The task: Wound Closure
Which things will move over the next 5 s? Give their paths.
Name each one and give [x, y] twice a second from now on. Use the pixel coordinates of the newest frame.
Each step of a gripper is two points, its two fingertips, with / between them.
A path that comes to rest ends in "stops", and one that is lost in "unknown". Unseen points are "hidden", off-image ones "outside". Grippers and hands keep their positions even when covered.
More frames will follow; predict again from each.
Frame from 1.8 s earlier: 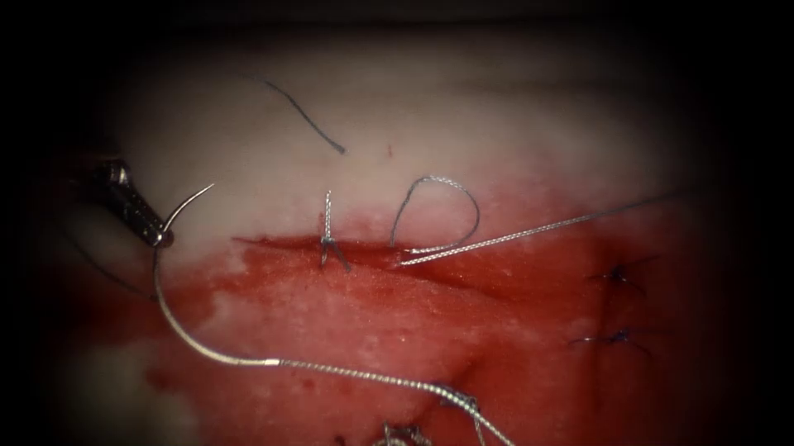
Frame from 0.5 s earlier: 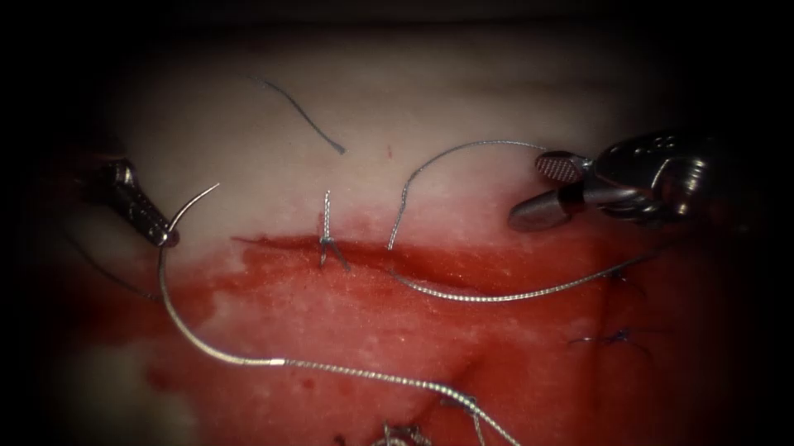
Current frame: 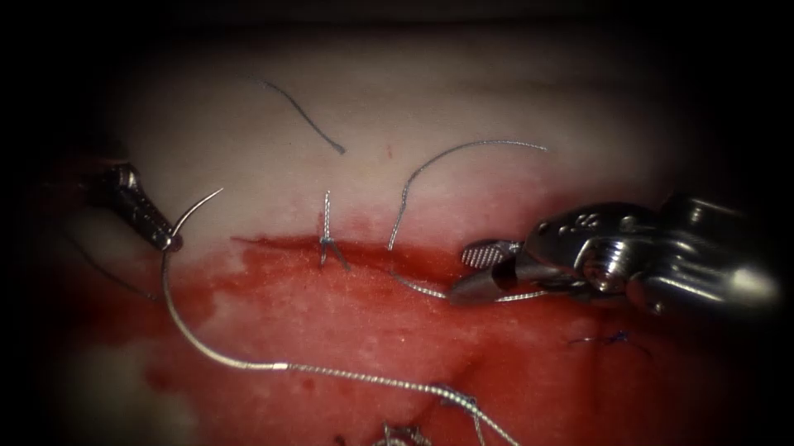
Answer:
curved suture needle: [179, 305] [179, 305] [179, 305] [179, 302] [179, 275] [178, 218] [242, 199] [354, 162] [357, 158] [381, 137] [386, 138]
braided suture thread: [511, 297] [511, 300] [512, 297] [517, 291] [514, 288] [499, 294] [516, 273] [540, 227] [536, 216] [536, 201] [536, 201]
left gripper: [179, 240]/[172, 248] [179, 240]/[172, 248] [179, 240]/[172, 248] [179, 237]/[173, 245] [178, 213]/[172, 221] [168, 168]/[162, 174] [223, 157]/[218, 166] [320, 150]/[322, 162] [322, 151]/[327, 164] [344, 146]/[354, 163] [345, 148]/[355, 165]
right gripper: [463, 256]/[449, 295] [446, 280]/[435, 317] [448, 291]/[445, 303] [485, 281]/[481, 293] [513, 268]/[509, 291] [530, 222]/[515, 286] [507, 177]/[492, 222] [462, 111]/[461, 103] [473, 81]/[471, 66] [447, 140]/[439, 99] [434, 142]/[430, 103]

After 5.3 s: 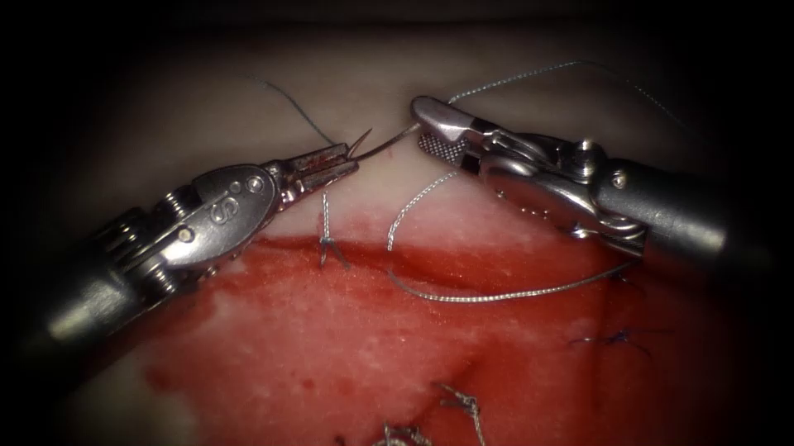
curved suture needle: [391, 138] [399, 131] [416, 124] [473, 103] [448, 121] [427, 131] [429, 136] [424, 140] [428, 126] [457, 101] [465, 94]
braided suture thread: [536, 201] [531, 198] [535, 196] [538, 202] [538, 209] [539, 213] [541, 218] [541, 219] [537, 209] stops
left gripper: [347, 149]/[357, 166] [347, 149]/[360, 165] [308, 95]/[354, 206] [326, 204]/[321, 216] [337, 255]/[331, 264] [347, 262]/[340, 272] stops
right gripper: [418, 141]/[413, 104] [395, 130]/[393, 116] [412, 114]/[413, 102] [483, 71]/[480, 78] [474, 67]/[467, 82] [455, 73]/[448, 88] [452, 83]/[444, 98] [447, 84]/[439, 99] [457, 74]/[448, 89] [482, 58]/[475, 67] [488, 55]/[482, 62]

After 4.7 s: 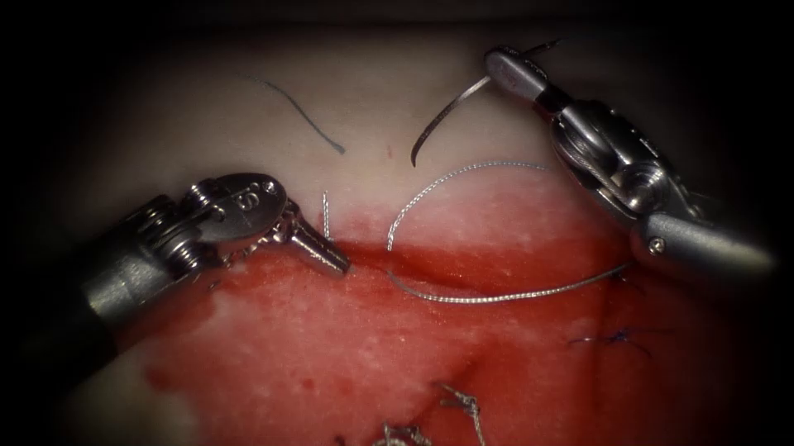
curved suture needle: [469, 90] [463, 96] [457, 102] [455, 114] [462, 135] [469, 157] [475, 172] [489, 178] [506, 196] [486, 184] [442, 145]
left gripper: [349, 263]/[344, 273] [347, 260]/[342, 270] [346, 258]/[341, 268] [345, 256]/[340, 266] [344, 255]/[339, 265] [344, 253]/[338, 263] [344, 253]/[337, 263] stops
right gripper: [493, 51]/[486, 58] [485, 57]/[479, 65] [478, 63]/[472, 72] [474, 77]/[468, 84] [473, 103]/[470, 104] [473, 129]/[472, 125] [475, 154]/[474, 145] [493, 171]/[488, 158] [508, 209]/[499, 196] [488, 182]/[481, 179] [449, 100]/[448, 113]

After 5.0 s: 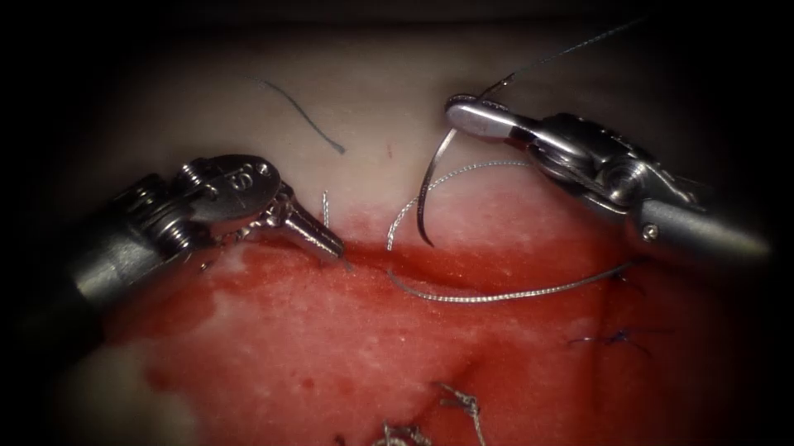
curved suture needle: [442, 145] [424, 155] [423, 147] [411, 157] [403, 161] [396, 165] [390, 170] [386, 180] [382, 196] [378, 212] [381, 218]
braided suture thread: [533, 199] [543, 225] [546, 229] [543, 218] [541, 213] [539, 209] [538, 207] [537, 215] [537, 230] [537, 245] [538, 242]
left gripper: [344, 247]/[337, 258] [357, 260]/[352, 271] [368, 266]/[362, 277] [374, 252]/[369, 263] [371, 264]/[365, 273] [368, 275]/[362, 282] [359, 288]/[352, 294] [352, 297]/[343, 303] [360, 294]/[352, 300] [368, 290]/[361, 296] [368, 289]/[361, 296]
right gripper: [449, 100]/[448, 113] [435, 100]/[429, 117] [436, 93]/[428, 113] [425, 101]/[418, 119] [417, 102]/[410, 122] [409, 104]/[403, 125] [402, 107]/[396, 128] [395, 116]/[389, 136] [384, 130]/[378, 151] [372, 145]/[367, 166] [374, 150]/[369, 172]

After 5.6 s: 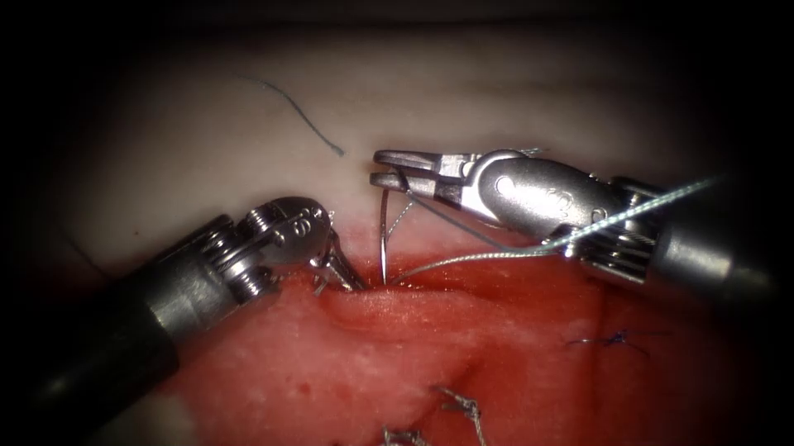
curved suture needle: [385, 225] [378, 223] [388, 214] [388, 216] [390, 213] [392, 210] [393, 218] [392, 232] [391, 247] [383, 255] [384, 247]
braided suture thread: [538, 239] [537, 216] [538, 203] [535, 190] [536, 187] [538, 184] [529, 182] [514, 180] [499, 177] [501, 177] [506, 181]
left gripper: [368, 289]/[361, 295] [368, 289]/[361, 295] [368, 287]/[361, 295] [368, 287]/[361, 295] [366, 285]/[359, 293] [364, 283]/[357, 291] [362, 280]/[355, 288] [360, 276]/[352, 284] [357, 273]/[350, 280] [370, 259]/[362, 266] [354, 217]/[331, 259]
right gripper: [376, 156]/[371, 178] [373, 156]/[368, 177] [385, 147]/[378, 168] [385, 150]/[380, 171] [388, 146]/[382, 166] [391, 143]/[384, 162] [389, 163]/[383, 175] [385, 198]/[381, 201] [381, 234]/[378, 227] [371, 255]/[370, 248] [373, 249]/[372, 242]

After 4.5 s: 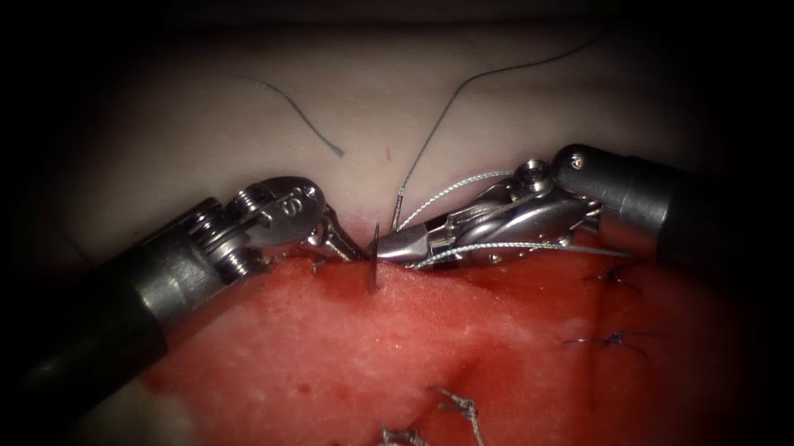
curved suture needle: [383, 255] [384, 247] [391, 245] [397, 245] [401, 246] [405, 240] [397, 205] [379, 173] [362, 156] [331, 111] [292, 65]
braided suture thread: [501, 177] [506, 181] [508, 183] [509, 181] [509, 183] [511, 182] [527, 176] [544, 174] [532, 168] [535, 161] [502, 200]
left gripper: [370, 259]/[362, 266] [354, 217]/[331, 259] [372, 254]/[361, 273] [387, 240]/[354, 285] [396, 249]/[373, 284] [404, 253]/[396, 271] [394, 198]/[388, 213] [374, 143]/[373, 154] [344, 97]/[348, 113] [311, 52]/[315, 64] [282, 34]/[284, 41]
right gripper: [371, 255]/[370, 248] [373, 249]/[372, 242] [374, 250]/[373, 242] [374, 249]/[372, 242] [373, 249]/[372, 242] [378, 247]/[372, 229] [440, 194]/[435, 168] [497, 134]/[503, 123] [422, 149]/[426, 140] [346, 217]/[348, 220] [371, 340]/[375, 351]

